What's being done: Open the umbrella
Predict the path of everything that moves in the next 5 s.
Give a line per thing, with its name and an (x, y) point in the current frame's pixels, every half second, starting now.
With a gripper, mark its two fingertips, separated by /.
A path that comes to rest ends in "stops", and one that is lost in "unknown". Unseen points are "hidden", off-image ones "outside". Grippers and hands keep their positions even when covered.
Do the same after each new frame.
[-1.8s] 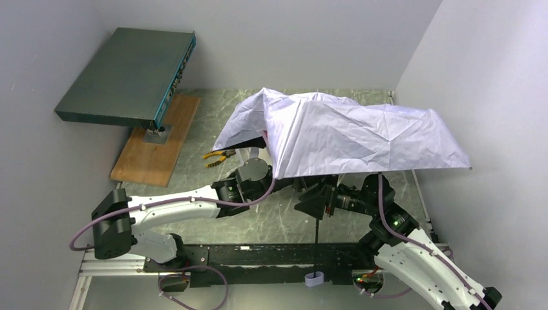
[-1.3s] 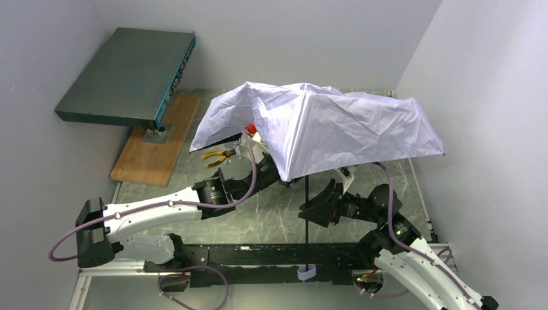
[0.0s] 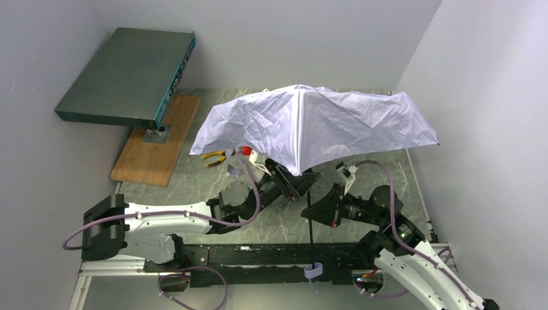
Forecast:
lavender folding umbrella: (312, 128) (314, 129) (312, 128) (291, 150) (291, 154) (315, 135) (323, 132) (331, 129) (333, 130) (329, 135) (334, 129)
robot's left gripper: (313, 171)/(320, 174) (321, 177)/(322, 178) (317, 181)/(317, 181) (293, 200)/(293, 200) (296, 193)/(297, 194) (312, 192)/(313, 192) (319, 195)/(319, 195) (325, 196)/(325, 196) (329, 195)/(329, 195) (327, 201)/(328, 201) (328, 196)/(329, 197)
robot's right gripper: (301, 211)/(301, 210) (302, 212)/(302, 212) (304, 213)/(307, 200) (305, 209)/(309, 196) (305, 203)/(310, 191) (321, 178)/(325, 170) (313, 164)/(316, 160) (311, 158)/(313, 157) (311, 155)/(312, 155) (309, 158)/(309, 157) (311, 149)/(312, 149)

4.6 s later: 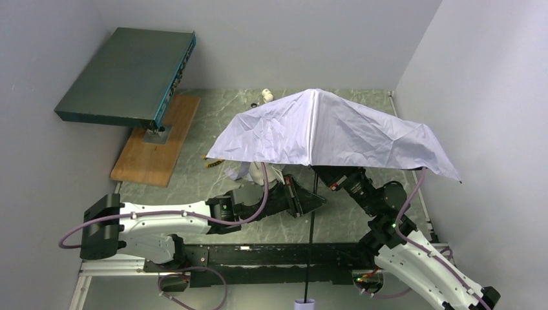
lavender folding umbrella: (328, 137) (336, 126) (344, 115) (352, 96) (360, 73) (357, 103) (349, 161) (345, 156) (345, 165) (349, 185) (344, 183)
robot's left gripper: (327, 201)/(328, 201) (328, 193)/(328, 193) (334, 194)/(335, 194) (343, 190)/(344, 190) (351, 203)/(352, 202) (353, 227)/(354, 228) (333, 230)/(335, 231) (336, 225)/(338, 226) (353, 228)/(354, 229) (326, 214)/(345, 226) (329, 202)/(330, 203)
robot's right gripper: (309, 158)/(310, 157) (311, 144)/(313, 144) (315, 123)/(318, 124) (324, 93)/(327, 94) (334, 62)/(337, 63) (339, 73)/(341, 74) (333, 94)/(334, 93) (319, 88)/(321, 88) (331, 83)/(333, 82) (348, 90)/(348, 88) (340, 91)/(340, 90)

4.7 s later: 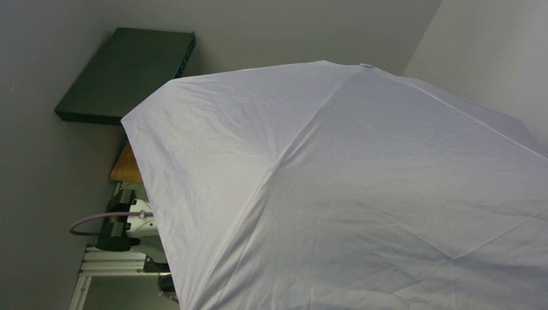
lavender folding umbrella: (349, 194) (338, 172) (333, 157) (333, 146) (330, 140) (331, 139) (332, 140) (334, 150) (336, 153) (334, 143) (327, 134)
robot's left gripper: (327, 204)/(341, 215) (325, 200)/(326, 201) (323, 199)/(324, 200) (317, 199)/(318, 199) (316, 198)/(318, 200) (306, 183)/(323, 195) (314, 168)/(326, 175) (329, 169)/(330, 170) (329, 168)/(331, 169) (324, 156)/(326, 157) (324, 133)/(326, 134)
robot's right gripper: (347, 91)/(347, 90) (333, 96)/(333, 95) (322, 102)/(325, 100) (307, 133)/(310, 129) (308, 135)/(308, 135) (302, 142)/(303, 142) (304, 146)/(304, 146) (309, 142)/(309, 142) (310, 146)/(312, 141) (316, 161)/(320, 149) (313, 177)/(319, 167)

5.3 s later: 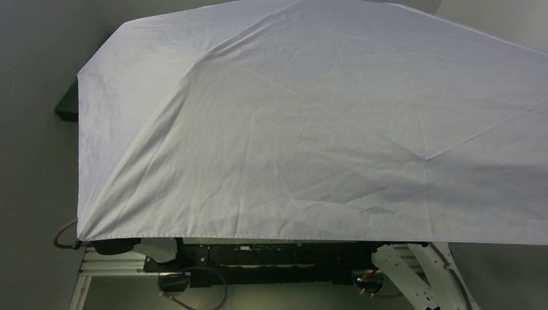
lavender folding umbrella: (321, 127) (324, 118) (319, 137) (317, 154) (317, 170) (315, 180) (305, 181) (300, 181) (304, 180) (307, 172) (301, 123)
robot's left gripper: (332, 118)/(333, 119) (335, 118)/(337, 119) (328, 128)/(329, 129) (335, 136)/(336, 137) (337, 145)/(338, 146) (339, 152)/(339, 153) (331, 154)/(331, 156) (327, 156)/(328, 158) (336, 157)/(336, 159) (319, 144)/(319, 165) (273, 172)/(283, 188)
robot's right gripper: (311, 180)/(315, 171) (309, 180)/(311, 174) (316, 178)/(319, 169) (310, 177)/(310, 169) (315, 192)/(309, 179) (317, 198)/(308, 186) (315, 202)/(307, 185) (303, 190)/(298, 174) (306, 195)/(301, 188) (299, 185)/(299, 185) (292, 144)/(292, 144)

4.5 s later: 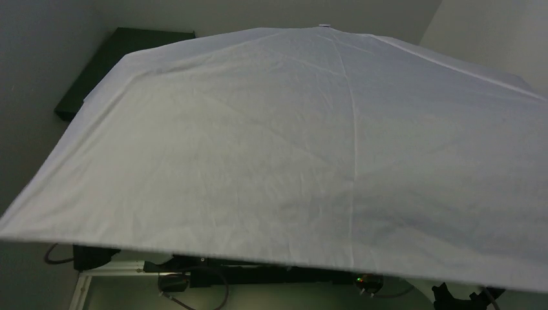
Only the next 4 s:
lavender folding umbrella: (304, 156) (301, 120) (298, 84) (296, 48) (307, 81) (318, 116) stops
robot's left gripper: (314, 144)/(315, 166) (269, 176)/(280, 192) (229, 200)/(251, 211) (209, 206)/(232, 216) (205, 207)/(227, 215) (207, 207)/(232, 214) (202, 215)/(227, 222) stops
robot's right gripper: (298, 182)/(298, 182) (292, 142)/(292, 141) (299, 121)/(299, 121) (305, 108)/(309, 109) (310, 94)/(329, 97) (323, 174)/(339, 173) (330, 192)/(346, 198) (339, 191)/(353, 204) (339, 191)/(353, 204)

